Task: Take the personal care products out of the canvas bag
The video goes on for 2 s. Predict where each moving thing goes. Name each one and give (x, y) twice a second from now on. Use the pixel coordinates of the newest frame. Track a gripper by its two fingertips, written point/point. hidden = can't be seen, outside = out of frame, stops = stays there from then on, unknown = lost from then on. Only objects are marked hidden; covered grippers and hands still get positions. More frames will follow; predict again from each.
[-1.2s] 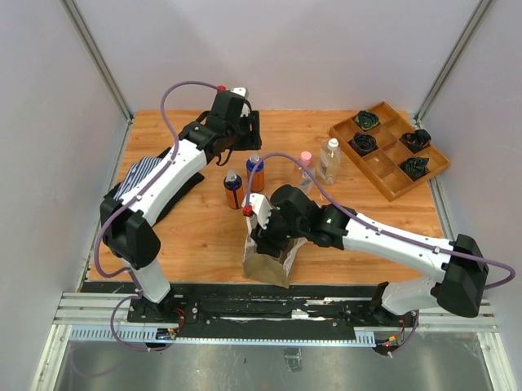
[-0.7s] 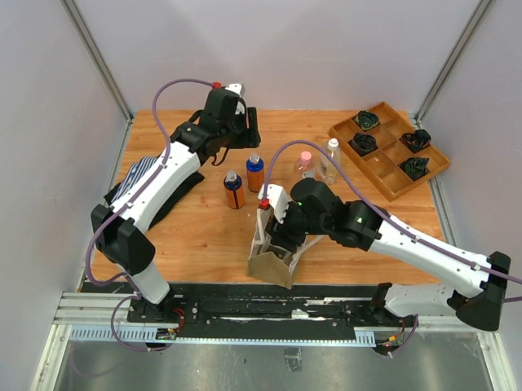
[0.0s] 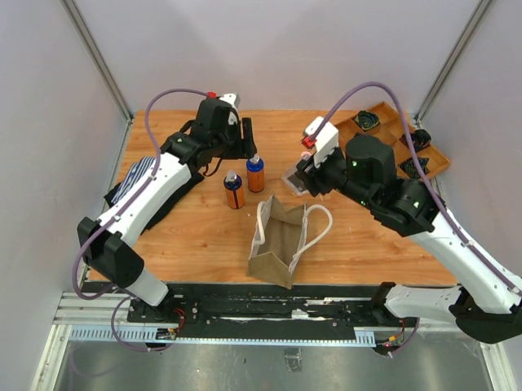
clear bottle with dark label: (298, 180) (329, 183) (329, 193) stops
robot's left gripper: (236, 149)/(255, 149) (232, 155)/(252, 155) (230, 161)/(249, 161) (231, 164)/(250, 164) (230, 165)/(250, 165)
robot's right gripper: (297, 171)/(310, 158) (323, 161)/(337, 154) (324, 176)/(337, 171) (326, 173)/(339, 169) (319, 173)/(338, 168)

